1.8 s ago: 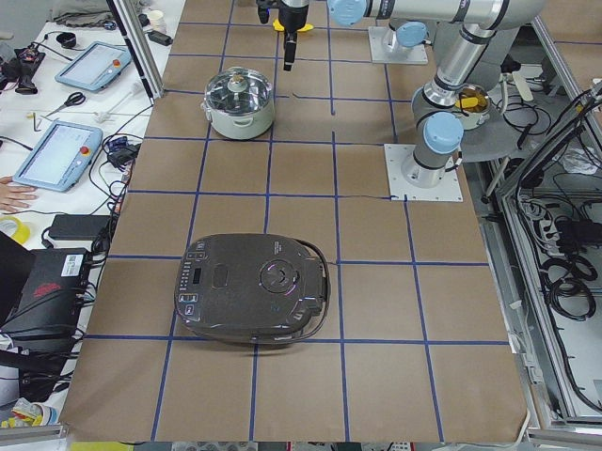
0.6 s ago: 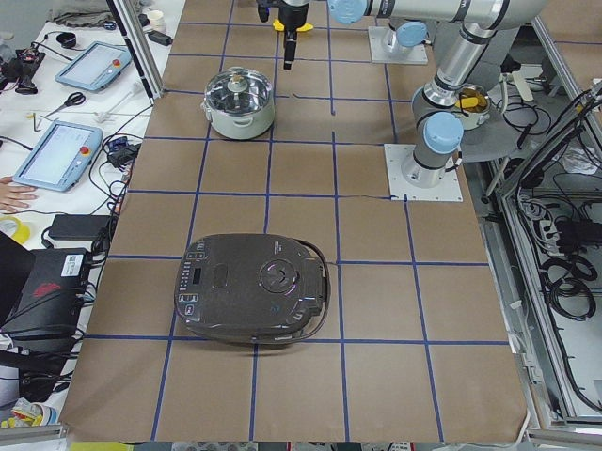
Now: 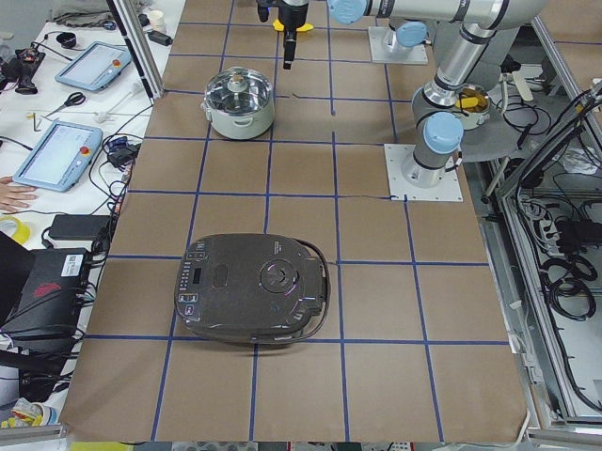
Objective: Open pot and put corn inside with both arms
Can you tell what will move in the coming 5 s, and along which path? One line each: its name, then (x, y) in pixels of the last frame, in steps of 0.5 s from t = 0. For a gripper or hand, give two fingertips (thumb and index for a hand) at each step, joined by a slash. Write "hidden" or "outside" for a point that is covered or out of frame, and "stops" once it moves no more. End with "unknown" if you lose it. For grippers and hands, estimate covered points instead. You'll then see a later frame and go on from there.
person's hand: (14, 178)/(37, 189) (14, 178)/(36, 189) (14, 178)/(36, 189) (18, 140)/(35, 147) (24, 66)/(35, 65) (25, 55)/(35, 53) stops
robot's left gripper: (286, 71)/(286, 52) (286, 71)/(286, 52) (286, 71)/(286, 53) (287, 71)/(286, 53) (287, 71)/(287, 53) (287, 73)/(287, 54) (285, 76)/(284, 58) (268, 76)/(268, 58) (247, 76)/(248, 59) (235, 84)/(237, 68) (233, 91)/(236, 75)

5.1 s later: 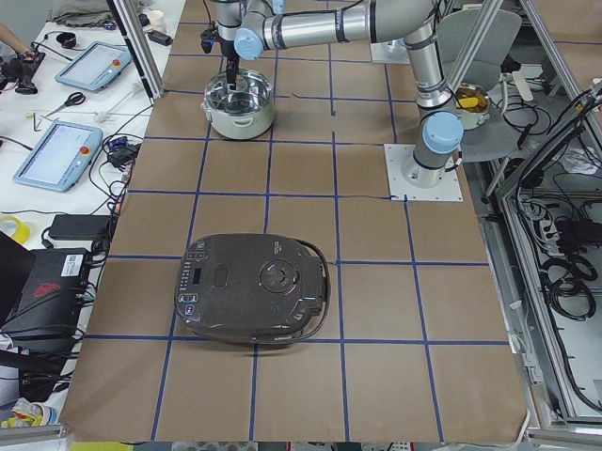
glass pot lid: (239, 90) (239, 88) (249, 82) (260, 74) (270, 74) (279, 87) (286, 97) stops
person's hand: (24, 57)/(34, 56) (24, 57)/(34, 56) (25, 55)/(35, 54) (27, 53)/(35, 52) (28, 51)/(36, 50) (29, 49)/(38, 47) stops
robot's left gripper: (233, 92)/(236, 76) (235, 89)/(237, 79) (235, 80)/(236, 71) (250, 58)/(252, 49) (267, 73)/(269, 63) (279, 89)/(281, 79) (282, 93)/(283, 83) stops
robot's right gripper: outside outside outside outside outside (286, 1)/outside (289, 14)/(292, 3) (288, 27)/(292, 17) (287, 33)/(290, 23) (285, 29)/(287, 24) (262, 9)/(265, 3)

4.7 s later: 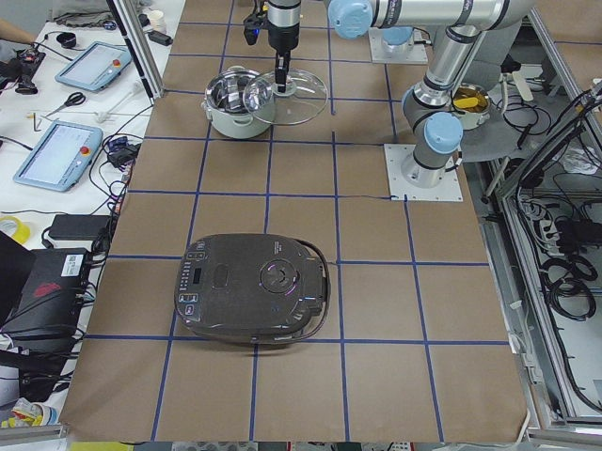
glass pot lid: (286, 97) (286, 97) (285, 97) (285, 97) (285, 97) (283, 101) (281, 106) (276, 120) (266, 152) (255, 184) (254, 190)
yellow corn cob: hidden hidden (233, 25) (233, 38) (232, 66) (235, 84) (237, 97) (239, 105) stops
robot's left gripper: (282, 93)/(283, 83) (282, 93)/(283, 83) (282, 93)/(283, 83) (282, 93)/(283, 82) (282, 93)/(283, 82) (282, 92)/(283, 82) (281, 93)/(283, 83) (268, 127)/(270, 115) (244, 168)/(249, 157) (247, 186)/(253, 175) (247, 190)/(253, 179)
robot's right gripper: (277, 20)/(279, 15) (253, 8)/(255, 2) (234, 30)/(235, 25) (227, 60)/(228, 55) (230, 78)/(230, 74) (228, 82)/(229, 72) (228, 67)/(229, 55) (241, 15)/(244, 4) outside (275, 0)/outside outside

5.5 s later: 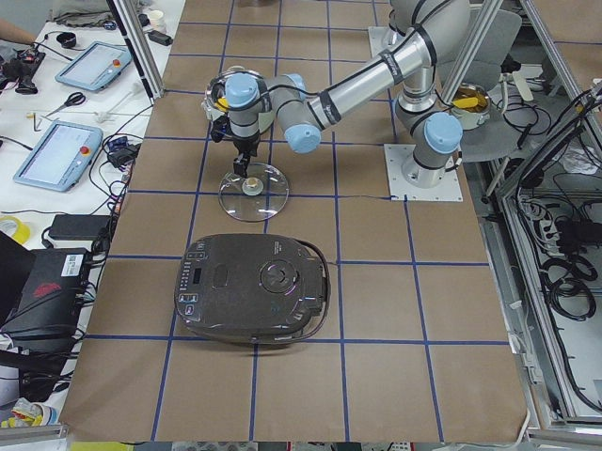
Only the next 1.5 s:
robot's left gripper: (245, 177)/(254, 158) (256, 118)/(258, 98) (273, 76)/(274, 60) (279, 68)/(282, 51)

